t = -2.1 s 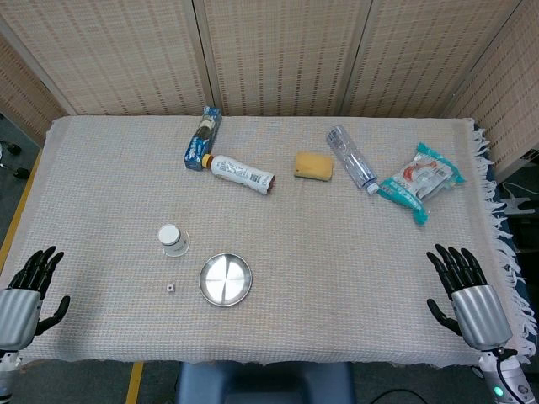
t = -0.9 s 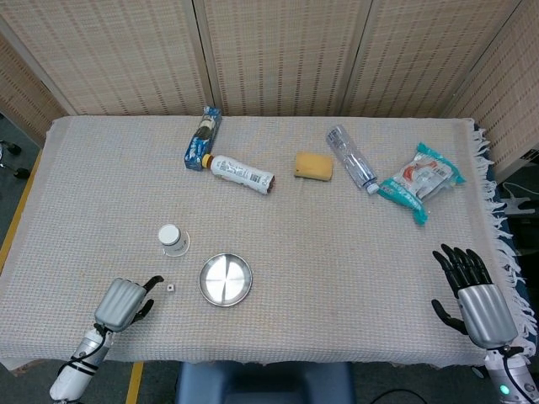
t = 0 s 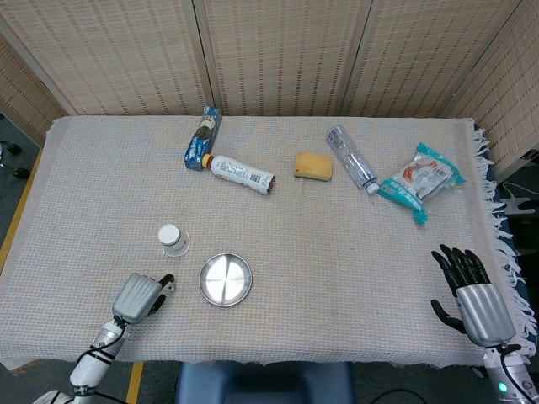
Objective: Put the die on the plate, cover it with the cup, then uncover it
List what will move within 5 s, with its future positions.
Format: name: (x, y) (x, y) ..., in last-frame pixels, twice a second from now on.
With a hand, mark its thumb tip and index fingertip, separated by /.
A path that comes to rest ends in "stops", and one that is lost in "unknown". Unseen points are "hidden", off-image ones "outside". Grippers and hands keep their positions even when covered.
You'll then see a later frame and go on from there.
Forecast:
small white die: (170, 288) (170, 288) (170, 288) (176, 286) (196, 280) (221, 272) stops
left robot hand: (163, 296)/(173, 280) (168, 295)/(175, 282) (168, 293)/(174, 283) (174, 291)/(179, 281) (192, 288)/(203, 269) (213, 284)/(233, 251) (161, 260)/(172, 222) (155, 256)/(166, 217) (165, 250)/(177, 217) (172, 249)/(183, 225) (170, 249)/(178, 227)

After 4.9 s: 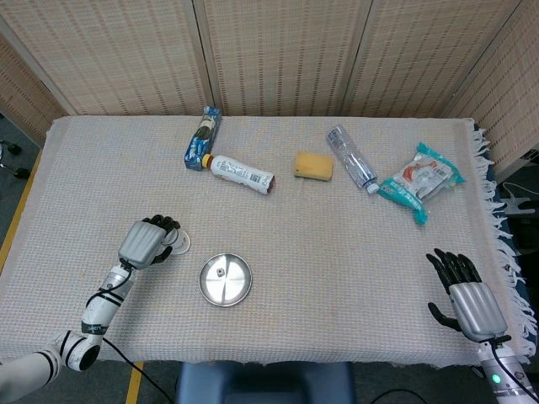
white paper cup: (174, 239) (170, 241) (184, 270) (211, 277) (217, 274) (222, 274) (218, 269) (221, 274) (215, 267) (217, 278) (204, 266)
left robot hand: (171, 248)/(179, 226) (166, 251)/(174, 230) (177, 281)/(188, 258) (205, 287)/(218, 264) (212, 284)/(226, 260) (219, 287)/(233, 266) (214, 281)/(229, 260) (217, 288)/(232, 266) (211, 279)/(225, 257) (212, 290)/(226, 268) (200, 277)/(213, 255)
right robot hand: (430, 304)/(427, 255) (428, 306)/(423, 257) (422, 311)/(415, 263) stops

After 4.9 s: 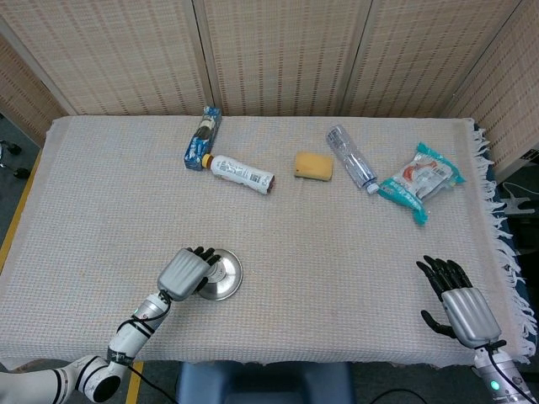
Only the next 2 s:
white paper cup: (211, 268) (179, 256) (155, 249) (153, 256) (153, 256)
left robot hand: (206, 279)/(220, 258) (176, 267)/(186, 244) (152, 260)/(161, 233) (148, 267)/(160, 226) (141, 268)/(148, 222)

